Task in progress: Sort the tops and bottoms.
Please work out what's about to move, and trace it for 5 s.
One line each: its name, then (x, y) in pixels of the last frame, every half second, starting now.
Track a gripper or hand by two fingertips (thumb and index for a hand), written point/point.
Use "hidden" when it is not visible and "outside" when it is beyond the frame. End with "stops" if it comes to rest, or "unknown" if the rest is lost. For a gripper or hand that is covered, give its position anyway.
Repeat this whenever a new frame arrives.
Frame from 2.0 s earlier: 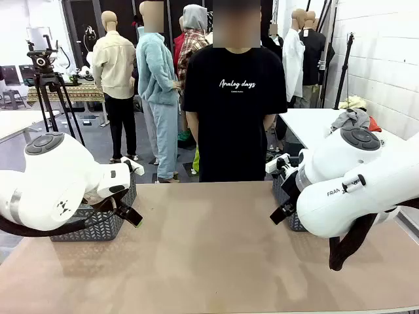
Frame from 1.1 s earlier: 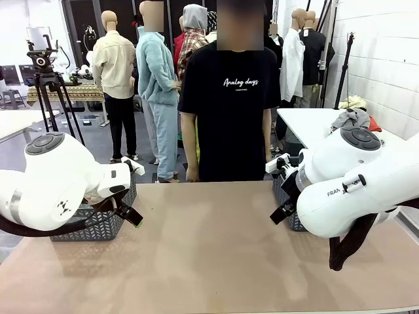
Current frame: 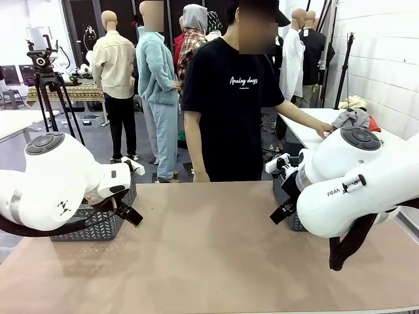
translucent white plastic basket: (354, 135) (336, 123) (319, 110) (253, 132) (194, 143) (194, 157) (204, 188) (205, 190) (193, 163) (199, 90) (274, 98)
black garment: hidden hidden (321, 116) (253, 139) (191, 147) (194, 159) (204, 187) (206, 191) stops
white garment with black print: hidden hidden (321, 108) (251, 130) (193, 139) (213, 149) hidden hidden (209, 190) stops
red garment: (360, 126) (339, 112) (319, 97) (253, 119) (202, 134) (207, 162) (209, 198) (209, 206) stops
gray garment: (351, 120) (332, 102) (313, 84) (259, 108) (216, 135) (207, 170) hidden (207, 212) stops
hand on the left: (208, 187)/(204, 194) (247, 145)/(250, 158) (287, 102)/(296, 122) (224, 119)/(224, 134) (184, 114)/(173, 124) (191, 114)/(199, 119) (206, 144)/(215, 149) (206, 142)/(216, 148) (188, 117)/(185, 128) (163, 71)/(168, 83) (241, 92)/(247, 105)
hand on the right: (333, 128)/(329, 136) (315, 111)/(316, 117) (298, 93)/(303, 99) (266, 90)/(271, 101) (235, 113)/(228, 133) (221, 148)/(211, 166) (229, 162)/(221, 179) (238, 179)/(228, 186) (240, 183)/(231, 184) (251, 167)/(245, 167) (283, 101)/(289, 113)
robot's left gripper: (139, 225)/(119, 212) (139, 225)/(119, 212) (139, 225)/(119, 212) (139, 225)/(119, 212) (139, 225)/(119, 212) (139, 225)/(119, 212) (139, 225)/(119, 212) (139, 225)/(119, 212) (139, 225)/(119, 212) (143, 214)/(122, 201) (131, 173)/(107, 157)
robot's right gripper: (294, 208)/(274, 222) (294, 208)/(274, 222) (294, 208)/(274, 222) (294, 208)/(274, 222) (294, 208)/(274, 222) (294, 208)/(274, 222) (294, 208)/(274, 222) (294, 208)/(274, 222) (294, 208)/(274, 222) (290, 199)/(269, 215) (294, 161)/(269, 177)

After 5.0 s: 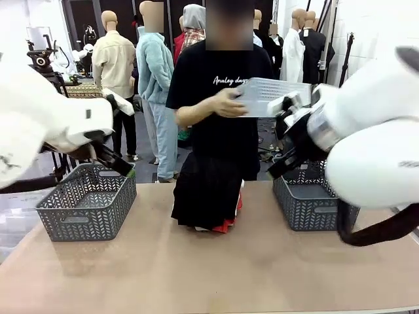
translucent white plastic basket: (274, 98) (340, 120) (344, 128) stops
hand on the left: (241, 92)/(247, 105) (261, 121)/(270, 128) (198, 159)/(195, 167) (189, 167)/(186, 175) (190, 170)/(187, 178) (191, 167)/(189, 175) outside outside outside outside outside
hand on the right: (283, 101)/(289, 113) (316, 111)/(313, 122) (318, 121)/(316, 136) (285, 151)/(288, 160) (269, 167)/(272, 174) (263, 167)/(264, 174) (258, 166)/(259, 173) (255, 167)/(256, 173) outside outside outside
robot's left gripper: (131, 173)/(107, 157) (77, 154)/(49, 144) (71, 148)/(46, 141) (79, 156)/(57, 149) (79, 155)/(57, 148) (79, 155)/(57, 148) (79, 155)/(57, 148) (124, 156)/(103, 151) (137, 159)/(116, 155) (152, 159)/(133, 150) (182, 157)/(165, 143)
robot's right gripper: (294, 161)/(269, 177) (380, 133)/(349, 141) (389, 144)/(363, 149) (365, 155)/(343, 162) (370, 153)/(348, 160) stops

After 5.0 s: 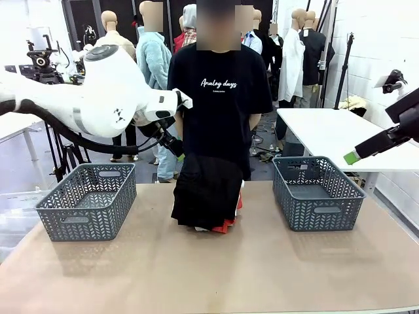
robot's left gripper: (182, 157)/(165, 143) (183, 158)/(166, 145) (194, 160)/(175, 151) (196, 159)/(173, 156) (205, 166)/(182, 165) (204, 166)/(181, 166) (206, 167)/(184, 168) (205, 172)/(189, 172) (199, 174)/(193, 174) (198, 171)/(196, 171) (203, 169)/(201, 169)

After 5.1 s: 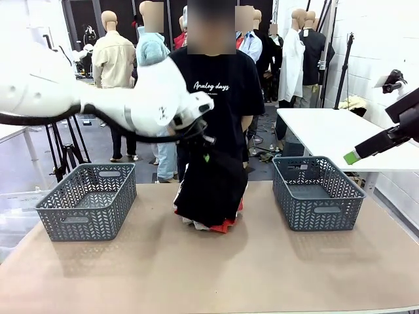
black garment: (211, 188) (202, 167) (202, 158) (204, 138) (201, 136) stops
hand on the right: outside outside outside outside outside outside (282, 164)/(290, 169) (303, 119)/(312, 126) (306, 128)/(313, 142) (308, 135)/(316, 151) (309, 132)/(316, 148)
robot's left gripper: (206, 161)/(204, 161) (203, 133)/(201, 133) (205, 133)/(202, 133) (209, 93)/(206, 92) (204, 98)/(201, 97) stops

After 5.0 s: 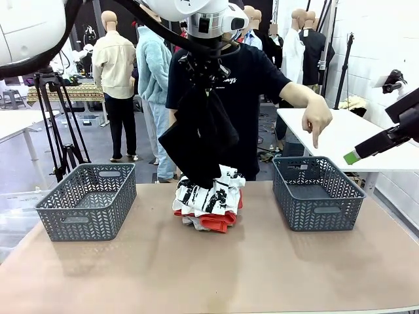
black garment: (200, 137) (220, 135) (241, 134) (263, 133) (276, 137) (302, 137) (304, 152) (309, 171) (311, 182) stops
hand on the right: (309, 132)/(316, 148) (311, 129)/(317, 144) (313, 129)/(319, 144) (316, 130)/(321, 145) (316, 128)/(320, 142) (321, 122)/(325, 133) (315, 118)/(319, 128) (285, 142)/(285, 149) (263, 165)/(265, 171) stops
robot's left gripper: (205, 96)/(202, 95) (217, 95)/(215, 94) (268, 90)/(265, 90) (269, 89)/(266, 89) (281, 92)/(278, 93) (305, 97)/(302, 98) (309, 119)/(306, 120) (310, 146)/(307, 147) (314, 151)/(307, 153) (320, 132)/(300, 139) (322, 123)/(295, 133)

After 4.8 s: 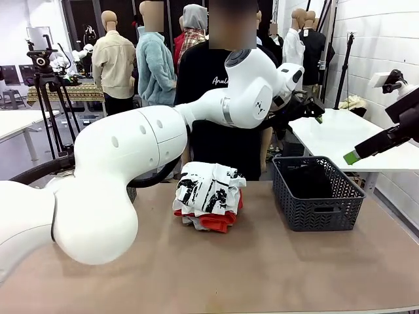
robot's left gripper: (322, 122)/(295, 131) (323, 126)/(296, 135) (323, 125)/(296, 134) (318, 113)/(287, 120) (260, 92)/(227, 90) (260, 87)/(226, 86) (197, 58)/(164, 55) (149, 20)/(112, 20) (146, 45)/(110, 42) (109, 91)/(76, 89) (92, 138)/(56, 143)

